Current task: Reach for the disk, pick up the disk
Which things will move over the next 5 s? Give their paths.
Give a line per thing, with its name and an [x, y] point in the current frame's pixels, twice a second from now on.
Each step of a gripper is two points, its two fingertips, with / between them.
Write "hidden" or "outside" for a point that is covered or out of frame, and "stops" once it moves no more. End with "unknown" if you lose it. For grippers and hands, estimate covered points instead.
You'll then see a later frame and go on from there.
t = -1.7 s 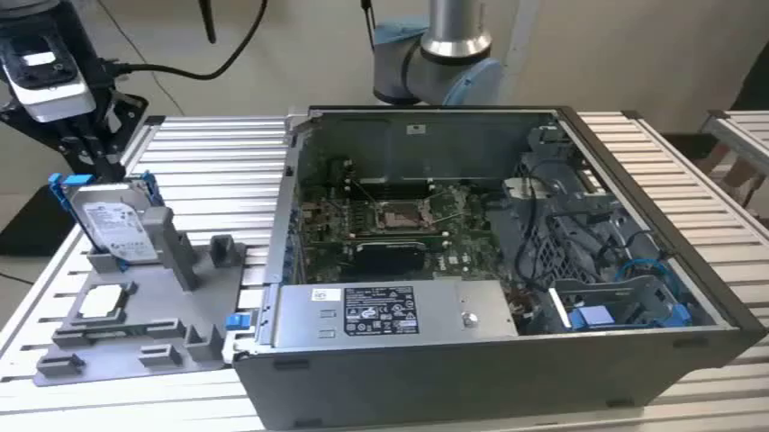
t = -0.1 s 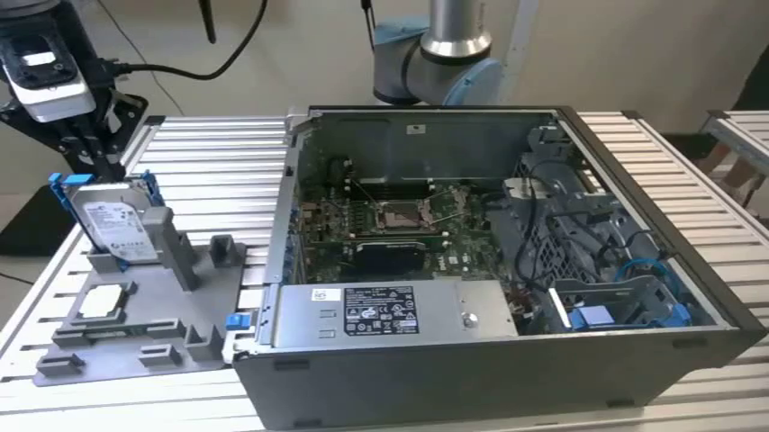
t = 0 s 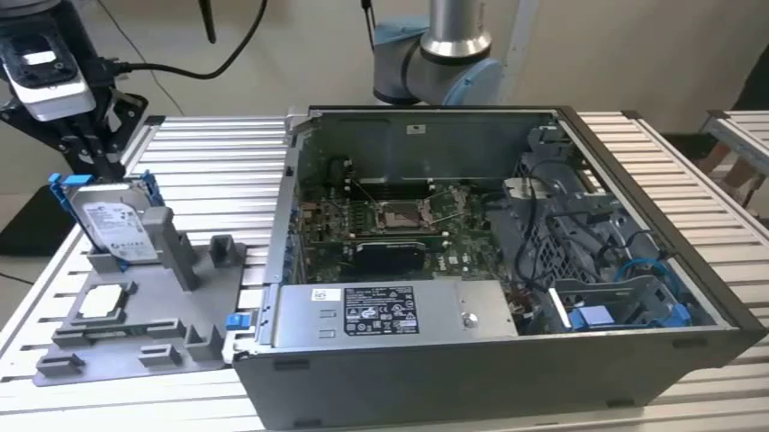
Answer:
gripper: [135, 193]/[135, 193] [133, 187]/[133, 187] [128, 178]/[128, 178] [115, 173]/[115, 173] [96, 173]/[96, 173] [86, 174]/[86, 174] [82, 176]/[82, 176] [80, 180]/[80, 180] stops

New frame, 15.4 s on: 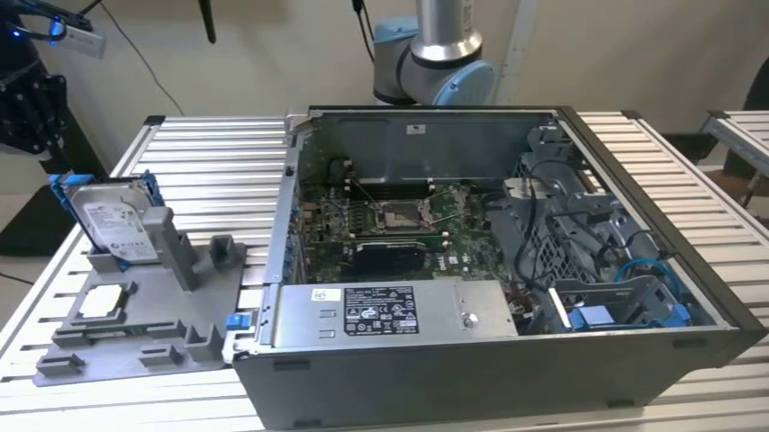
gripper: [71, 187]/[71, 187] [73, 188]/[73, 188] [76, 189]/[76, 189] [80, 188]/[80, 188] [86, 156]/[63, 206] [87, 156]/[63, 206] [90, 161]/[67, 211] [93, 166]/[72, 215] [97, 171]/[76, 220] [100, 175]/[80, 224] [103, 181]/[84, 229]

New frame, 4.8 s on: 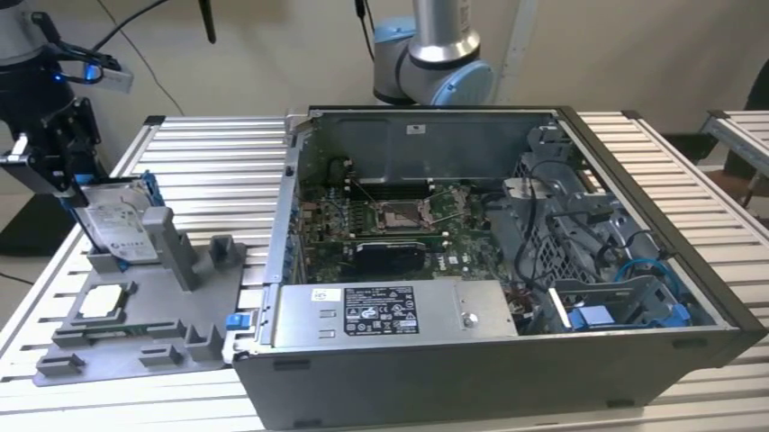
gripper: [102, 178]/[82, 227] [105, 184]/[86, 232] [108, 189]/[89, 237] [110, 194]/[92, 242] [113, 199]/[96, 247] [115, 203]/[98, 251] [116, 205]/[100, 253] [112, 234]/[112, 234] stops

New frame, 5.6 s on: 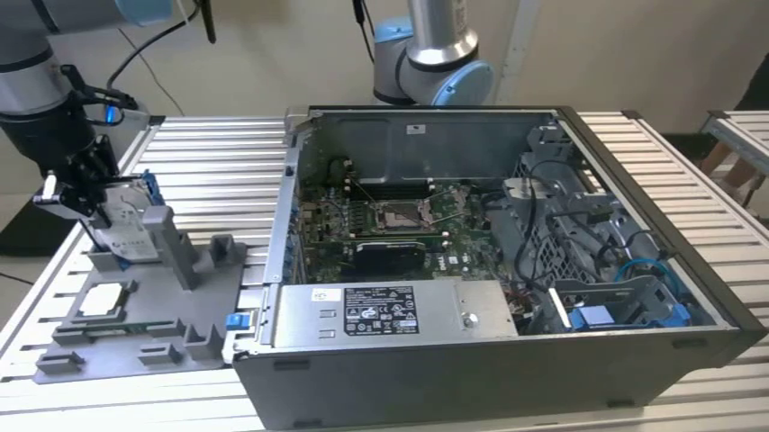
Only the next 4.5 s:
hard disk in blue caddy: [119, 220] [119, 219] [118, 217] [117, 213] [115, 208] [114, 204] [112, 200] [109, 196] [106, 193] [103, 188]
gripper: [112, 233]/[112, 233] [112, 233]/[112, 233] [110, 229]/[110, 229] [108, 225]/[108, 225] [105, 220]/[105, 220] [102, 215]/[102, 215] [100, 211]/[100, 211] [97, 206]/[97, 206] [95, 202]/[95, 202] [93, 199]/[93, 199]

